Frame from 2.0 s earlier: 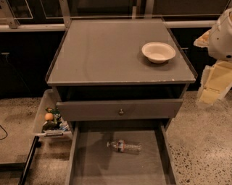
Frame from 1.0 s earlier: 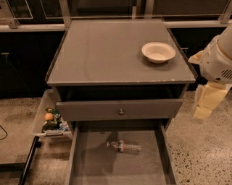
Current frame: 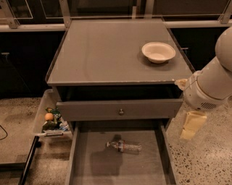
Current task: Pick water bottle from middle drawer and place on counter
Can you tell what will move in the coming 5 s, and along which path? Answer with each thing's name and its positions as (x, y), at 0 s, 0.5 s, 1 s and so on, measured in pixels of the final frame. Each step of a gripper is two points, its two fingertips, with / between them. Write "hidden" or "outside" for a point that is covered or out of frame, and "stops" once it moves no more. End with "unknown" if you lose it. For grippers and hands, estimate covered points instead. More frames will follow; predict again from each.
robot gripper with yellow fingers: (175, 83)/(184, 140) (168, 94)/(171, 146) (161, 104)/(161, 151) (158, 111)/(157, 157) (157, 116)/(158, 160) (154, 124)/(153, 167) (149, 133)/(146, 173) (143, 135)/(141, 173) (139, 135)/(139, 172) (136, 135)/(136, 170) (135, 136)/(134, 166)

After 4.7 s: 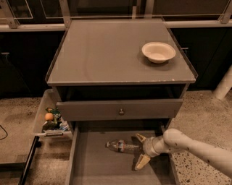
clear plastic water bottle: (124, 146) (124, 146) (124, 146) (125, 145) (125, 145) (125, 147) (127, 148) (131, 146) (136, 139) (138, 134) (136, 136)
robot gripper with yellow fingers: (136, 134)/(136, 169) (134, 136)/(134, 165) (133, 138)/(132, 161) (132, 140)/(131, 158) (130, 142)/(130, 154) (131, 143)/(131, 156) (134, 142)/(134, 156) (139, 139)/(140, 155) (143, 132)/(145, 148) (145, 126)/(147, 144) (144, 128)/(146, 146)

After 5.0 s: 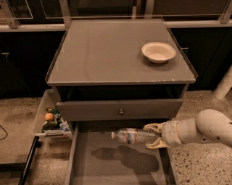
clear plastic water bottle: (136, 136) (133, 123) (129, 111) (125, 95) (122, 71) (121, 69) (119, 57) (116, 47) (110, 44) (109, 49) (109, 52)
robot gripper with yellow fingers: (144, 128)/(146, 146) (140, 114)/(143, 132) (136, 100)/(141, 119) (133, 83)/(138, 103) (130, 60)/(134, 81) (130, 58)/(133, 79) (129, 49)/(129, 69) (127, 42)/(124, 60) (122, 40)/(119, 57) (121, 43)/(119, 60) (120, 46)/(119, 62)

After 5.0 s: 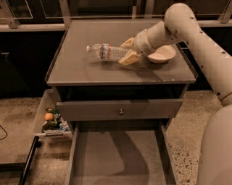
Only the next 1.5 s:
clear plastic water bottle: (109, 52) (109, 53) (109, 55) (111, 57)
robot gripper with yellow fingers: (120, 46)/(119, 62) (121, 46)/(119, 62) (120, 47)/(119, 64) (123, 40)/(123, 72)

